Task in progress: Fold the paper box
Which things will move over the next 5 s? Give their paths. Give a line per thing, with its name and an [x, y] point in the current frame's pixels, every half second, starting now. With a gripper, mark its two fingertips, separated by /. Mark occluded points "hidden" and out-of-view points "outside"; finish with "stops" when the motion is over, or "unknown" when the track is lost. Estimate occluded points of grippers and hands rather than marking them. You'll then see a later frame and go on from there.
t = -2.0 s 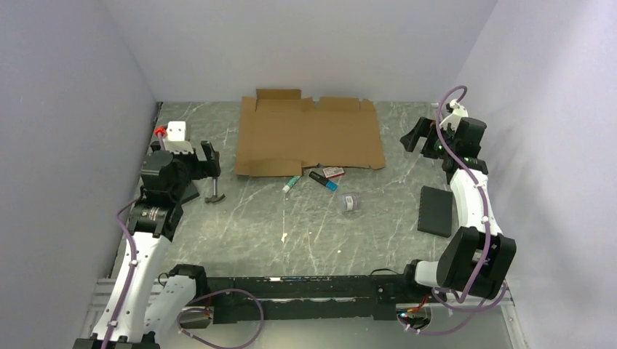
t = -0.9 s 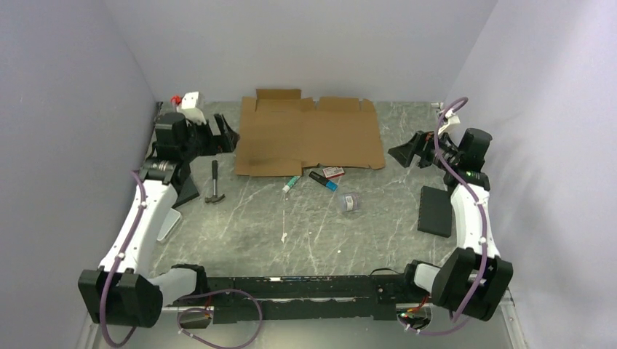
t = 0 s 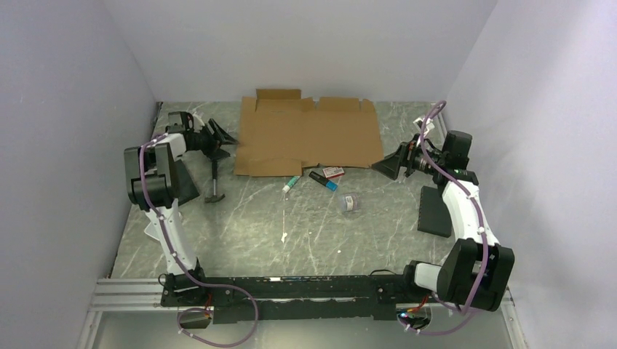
brown cardboard box blank: [308, 135] [308, 135] [310, 135] [309, 132] [307, 128] [303, 120] [319, 120] [322, 122] [322, 122] [319, 122] [318, 124]
green and white glue stick: [291, 183] [291, 183] [292, 184] [291, 184] [289, 184] [286, 182] [280, 181] [271, 180] [263, 178] [255, 176] [246, 173]
robot's left gripper: [230, 153]/[238, 142] [236, 154]/[241, 146] [242, 155]/[245, 149] [246, 150]/[246, 150] [241, 130]/[241, 130] [247, 122]/[247, 122] [263, 126]/[263, 126] [266, 129]/[266, 129] [266, 128]/[266, 128] [260, 124]/[260, 124] [259, 121]/[259, 121]
robot's right gripper: [373, 165]/[385, 158] [371, 165]/[383, 158] [371, 165]/[384, 158] [371, 166]/[384, 158] [371, 165]/[384, 158] [371, 166]/[384, 158] [368, 176]/[378, 162] [341, 186]/[346, 162] [331, 191]/[336, 172] [337, 178]/[343, 167] [318, 173]/[318, 172]

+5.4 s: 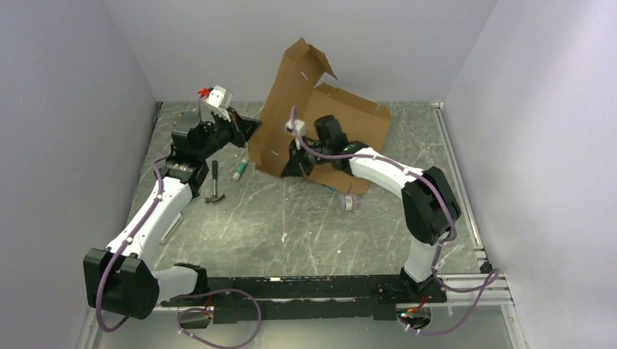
brown cardboard box blank: [316, 125] [317, 126] [317, 126] [317, 126] [317, 125] [316, 123] [317, 119] [322, 110] [329, 116] [329, 128] [324, 127]
green and white glue stick: [239, 170] [231, 166] [225, 164] stops
robot's left gripper: [261, 122]/[261, 122] [261, 122]/[261, 122] [261, 122]/[261, 122] [261, 122]/[261, 122] [261, 122]/[261, 122] [261, 122]/[261, 122] [261, 122]/[261, 122] [260, 120]/[260, 120] [256, 119]/[264, 123] [246, 120]/[266, 127] [233, 121]/[250, 123]
robot's right gripper: [281, 175]/[281, 175] [284, 187]/[285, 184] [341, 158]/[353, 144] [376, 144]/[391, 148] [371, 152]/[378, 160] [367, 150]/[368, 152] [369, 135]/[369, 135] [374, 120]/[374, 120] [378, 122]/[378, 122] [375, 127]/[375, 127] [364, 131]/[364, 131]

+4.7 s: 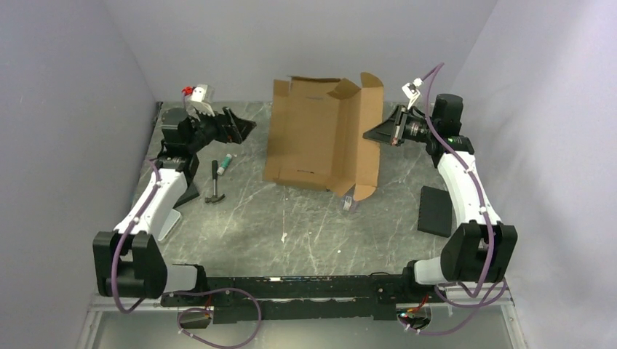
brown cardboard box blank: [326, 135] [322, 120] [318, 117] [313, 121] [313, 112] [318, 105] [322, 100] [323, 101] [319, 114] [313, 119] [315, 114]
robot's left gripper: [235, 118]/[255, 123] [234, 124]/[250, 125] [226, 125]/[240, 128] [223, 123]/[237, 127] [221, 119]/[236, 125] [208, 115]/[221, 120] [212, 116]/[222, 120] [218, 114]/[228, 120] [223, 114]/[233, 122] [232, 115]/[238, 121] [241, 115]/[241, 115]
robot's right gripper: [364, 134]/[364, 134] [369, 125]/[369, 124] [373, 118]/[373, 118] [380, 112]/[381, 112] [385, 108]/[385, 108] [388, 105]/[388, 104] [385, 106]/[385, 106] [385, 112]/[385, 112] [388, 119]/[388, 119] [388, 121]/[388, 120] [393, 112]/[393, 112]

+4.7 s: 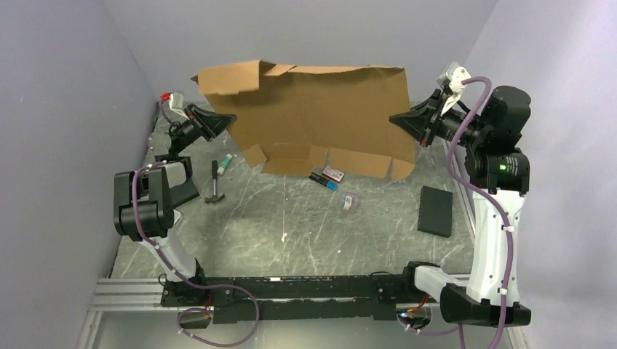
brown cardboard box blank: [313, 118] [316, 111] [313, 128] [315, 135] [317, 138] stops
robot's left gripper: [234, 115]/[234, 115] [255, 123]/[255, 123] [252, 138]/[252, 138] [253, 143]/[253, 143] [256, 144]/[256, 144] stops
robot's right gripper: [391, 116]/[392, 116] [383, 121]/[384, 121] [376, 137]/[376, 137] [376, 140]/[379, 138] [369, 139]/[378, 133] [367, 131]/[375, 124] [368, 137]/[376, 129] [366, 149]/[373, 143] [368, 149]/[370, 147] [372, 143]/[373, 143] [376, 138]/[377, 138]

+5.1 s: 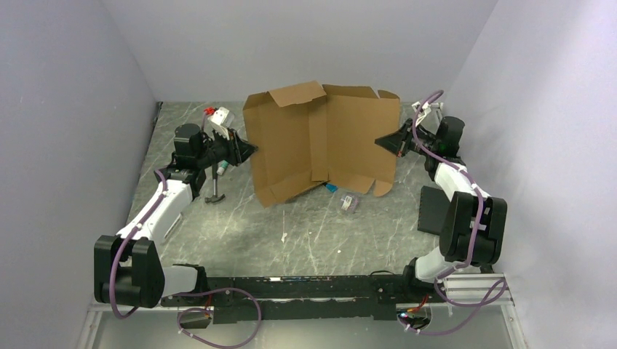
brown cardboard box blank: [320, 141] [321, 138] [327, 126] [336, 121] [335, 125] [331, 124] [329, 123] [330, 123] [326, 132] [318, 144] [310, 160]
robot's left gripper: [255, 146]/[258, 148] [250, 144]/[257, 147] [225, 127]/[248, 141] [224, 129]/[246, 142] [225, 132]/[247, 144] [243, 112]/[263, 138] [261, 97]/[277, 122] [265, 85]/[274, 97] [258, 87]/[258, 87] [244, 98]/[244, 98] [231, 126]/[231, 126]
robot's right gripper: [376, 140]/[376, 140] [378, 138]/[378, 138] [383, 131]/[383, 131] [385, 130]/[386, 129] [387, 129]/[387, 128] [380, 131]/[380, 131] [377, 131]/[377, 131] [374, 132]/[375, 132] [375, 129]/[375, 129] [375, 127]/[375, 127] [371, 140]/[371, 140]

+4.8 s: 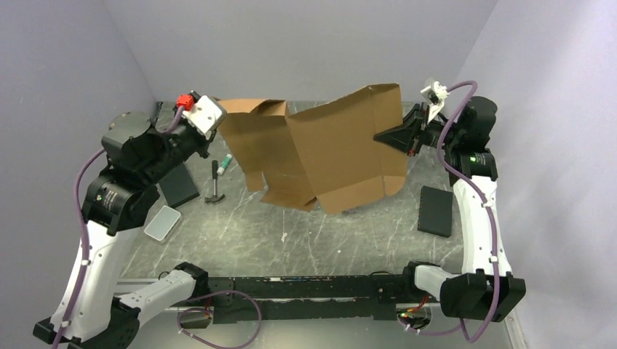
brown cardboard box blank: [313, 152] [305, 169] [299, 168] [296, 168] stops
robot's left gripper: [227, 114]/[227, 114] [246, 151]/[246, 151] [250, 150]/[250, 150] [247, 143]/[249, 143] [211, 141]/[237, 146] [189, 161]/[218, 157] [176, 156]/[195, 145] [185, 157]/[193, 148] [200, 156]/[205, 148] [201, 160]/[206, 153] [201, 162]/[206, 154]
robot's right gripper: [375, 135]/[375, 134] [359, 147]/[359, 147] [355, 149]/[355, 149] [351, 153]/[351, 152] [348, 155]/[348, 155] stops

